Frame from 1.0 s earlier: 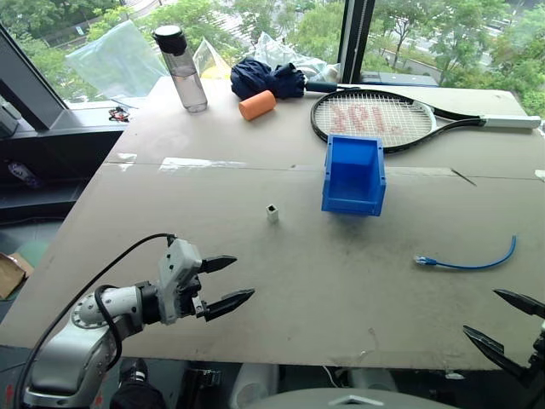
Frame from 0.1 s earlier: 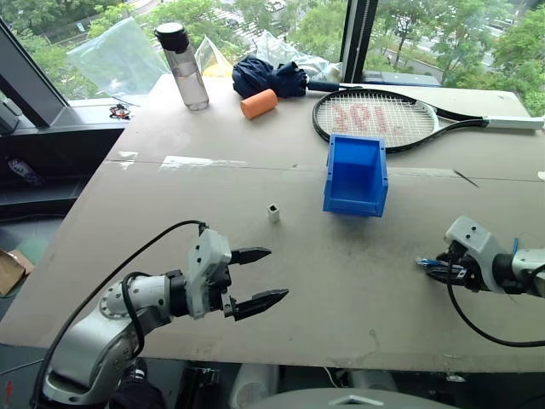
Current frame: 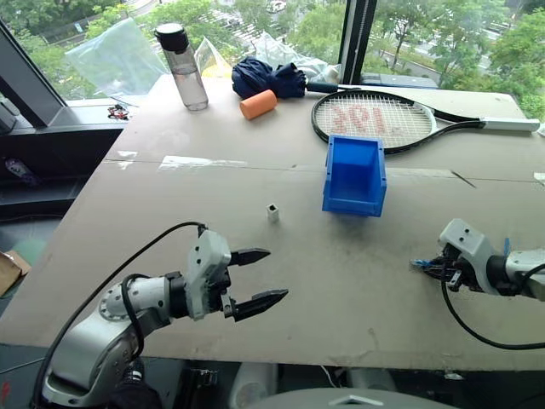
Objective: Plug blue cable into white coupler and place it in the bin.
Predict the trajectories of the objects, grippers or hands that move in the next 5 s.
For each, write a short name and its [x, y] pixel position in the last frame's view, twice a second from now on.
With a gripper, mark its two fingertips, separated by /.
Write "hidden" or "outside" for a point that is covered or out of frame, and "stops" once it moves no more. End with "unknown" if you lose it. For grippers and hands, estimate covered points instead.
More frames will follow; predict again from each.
blue network cable: [468, 265] [412, 255] [373, 248] [373, 248] [371, 250] [375, 205] [381, 194] [383, 193] [363, 190] [344, 184] [324, 179]
white coupler: [272, 214] [272, 214] [272, 214] [272, 214] [272, 214] hidden hidden [272, 214] [281, 223] [293, 234] [305, 245]
left gripper: [271, 252]/[289, 291] [276, 249]/[293, 288] [292, 246]/[307, 285] [323, 238]/[333, 267] [325, 254]/[328, 262] [330, 225]/[330, 228] [334, 220]/[334, 223] [252, 192]/[271, 208] [273, 211]/[286, 227] [293, 228]/[301, 241] [312, 245]/[316, 255]
right gripper: [427, 262]/[422, 270] [371, 254]/[368, 260] [344, 253]/[339, 264] [378, 267]/[365, 295] [371, 266]/[353, 285] [341, 223]/[329, 234] [337, 213]/[334, 217] [333, 213]/[330, 218] [323, 218]/[319, 224] [314, 224]/[310, 230] [305, 229]/[301, 237]

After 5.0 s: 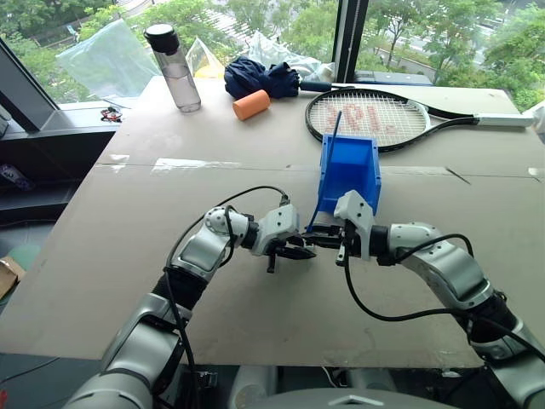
blue network cable: [324, 179] [330, 177] [316, 179] [312, 181] [302, 186] [377, 152] [384, 141] [389, 118] [393, 96] [391, 134] [385, 185]
white coupler: [305, 245] [307, 245] [305, 246] [305, 247] [303, 249] [328, 211] [331, 201] [337, 184] [342, 166] [352, 168] [357, 174]
left gripper: [312, 245]/[316, 255] [312, 245]/[316, 255] [310, 245]/[315, 256] [310, 246]/[315, 256] [307, 247]/[313, 258] [277, 213]/[292, 244] [271, 206]/[289, 236] [270, 206]/[289, 237] [270, 207]/[290, 237] [269, 211]/[289, 241] [272, 216]/[289, 248]
right gripper: [305, 229]/[301, 237] [312, 230]/[308, 239] [307, 233]/[303, 242] [307, 235]/[304, 245] [302, 237]/[301, 246] [335, 195]/[330, 202] [348, 152]/[339, 157] [349, 127]/[343, 132] [349, 101]/[347, 106] [382, 139]/[374, 149] [420, 179]/[405, 197]

